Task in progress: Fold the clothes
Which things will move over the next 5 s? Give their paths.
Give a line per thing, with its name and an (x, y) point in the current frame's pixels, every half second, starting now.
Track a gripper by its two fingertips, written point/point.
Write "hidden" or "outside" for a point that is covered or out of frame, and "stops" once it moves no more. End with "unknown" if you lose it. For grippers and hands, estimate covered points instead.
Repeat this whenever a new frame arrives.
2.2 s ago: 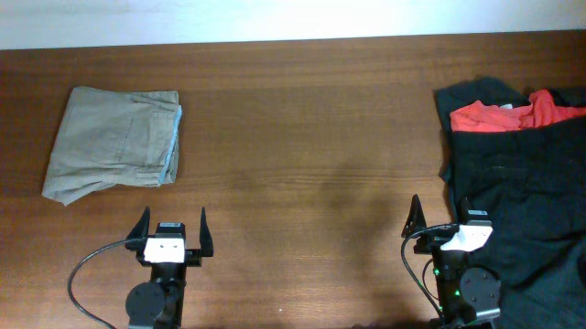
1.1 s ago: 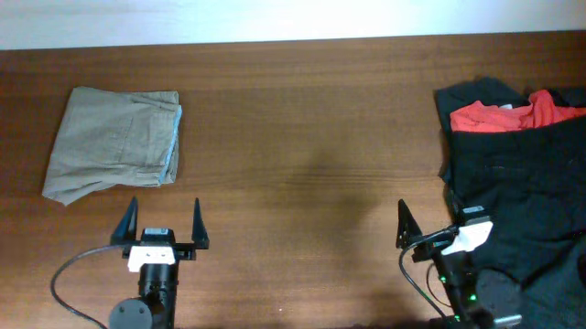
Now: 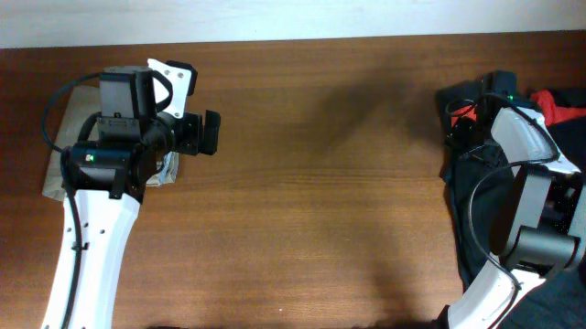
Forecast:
black shorts: (522, 224) (522, 224) (515, 198) (379, 189) (346, 188) (332, 193) (316, 198) (285, 170) (255, 141) (307, 170) (293, 170)
robot's left gripper: (166, 109)/(217, 119) (166, 109)/(218, 118) (165, 106)/(217, 115) (91, 95)/(153, 92) (194, 158)/(222, 163) (171, 239)/(173, 239) (245, 110)/(267, 122) (169, 84)/(176, 84) (131, 36)/(172, 39) (170, 82)/(200, 88) (194, 109)/(194, 109)
robot's right gripper: (453, 146)/(482, 159) (460, 152)/(477, 159) (489, 145)/(489, 145) (281, 121)/(317, 107) (434, 107)/(486, 111) (439, 105)/(496, 110) (436, 107)/(492, 115) (426, 119)/(474, 133) (338, 183)/(353, 189) (425, 224)/(425, 225) (427, 262)/(428, 262)

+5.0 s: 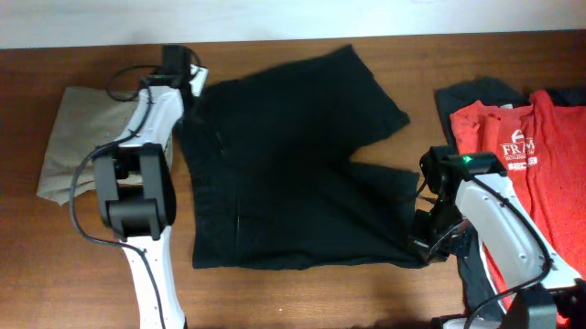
black shorts: (293, 170) (297, 175) (300, 173) (307, 171) (306, 170) (306, 169) (304, 167) (309, 166) (314, 171) (309, 170) (324, 186)
robot's left gripper: (194, 109)/(194, 109) (123, 91)/(176, 93) (161, 211)/(199, 208) (188, 249)/(215, 243) (211, 287)/(234, 277) (214, 266)/(217, 263) (214, 266)/(214, 266) (192, 244)/(192, 244) (200, 207)/(200, 207) (157, 212)/(188, 199) (187, 227)/(212, 223)
robot's right gripper: (427, 262)/(428, 262) (400, 175)/(428, 190) (416, 171)/(416, 171) (431, 162)/(437, 165) (430, 183)/(446, 193) (435, 195)/(452, 207) (409, 252)/(417, 262) (476, 170)/(476, 170) (404, 94)/(404, 94) (407, 109)/(425, 124) (429, 194)/(458, 209)

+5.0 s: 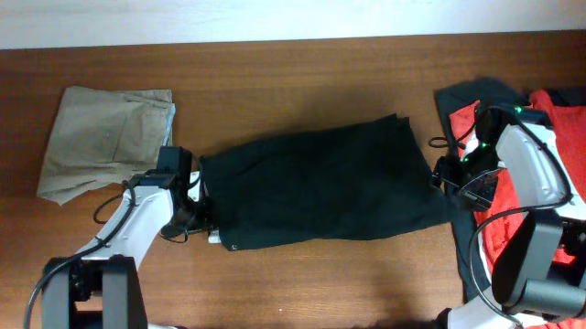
black shorts: (324, 186) (324, 186) (289, 179) (263, 175) (274, 178) (285, 181) (291, 180) (294, 175) (296, 170) (300, 167) (303, 164)
robot's left gripper: (187, 227)/(212, 223) (208, 208)/(236, 197) (216, 207)/(217, 207) (285, 158)/(286, 158) (264, 141)/(275, 145) (222, 178)/(234, 178) (244, 172)/(244, 172) (249, 167)/(249, 167) (212, 182)/(220, 182) (250, 212)/(276, 184) (287, 192)/(288, 191)
robot's right gripper: (429, 194)/(458, 209) (357, 207)/(360, 208) (353, 220)/(355, 221) (377, 200)/(379, 201) (368, 200)/(373, 202) (310, 214)/(314, 215) (327, 194)/(330, 195) (350, 175)/(351, 175) (348, 183)/(348, 183) (337, 187)/(351, 188) (327, 202)/(338, 203)

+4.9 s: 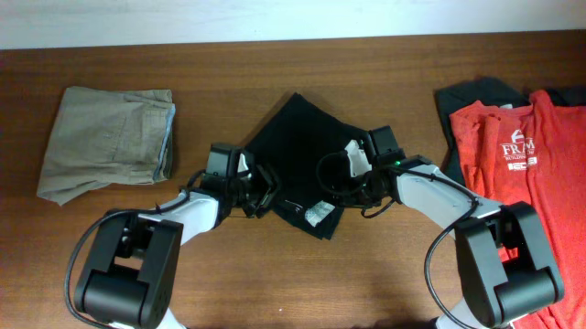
black shorts: (304, 164) (271, 148) (177, 103) (111, 87) (102, 129) (104, 142) stops
robot's left gripper: (279, 199)/(293, 179) (229, 106)/(231, 105) (95, 49)/(96, 48) (111, 92)/(112, 91) (55, 172)/(88, 141) (100, 106)/(126, 97) (221, 95)/(267, 119) (109, 159)/(180, 163) (106, 150)/(178, 151) stops
robot's right gripper: (324, 199)/(338, 200) (331, 182)/(341, 182) (334, 190)/(343, 191) (336, 195)/(345, 196) (335, 194)/(345, 195) (371, 156)/(386, 156) (486, 159)/(546, 184) (466, 232)/(532, 232) (467, 196)/(543, 170) (396, 208)/(444, 191) (420, 199)/(470, 199)

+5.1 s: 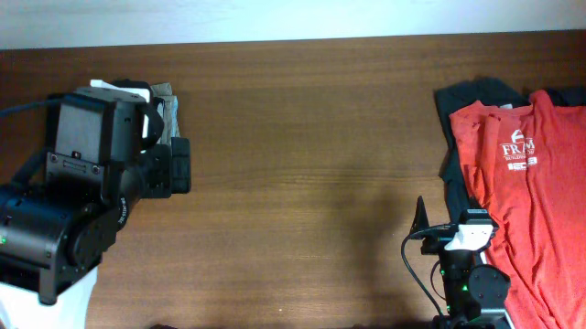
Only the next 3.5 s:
robot's left gripper: (106, 150)/(178, 151) (107, 179)/(169, 174) (143, 210)/(194, 207) stops

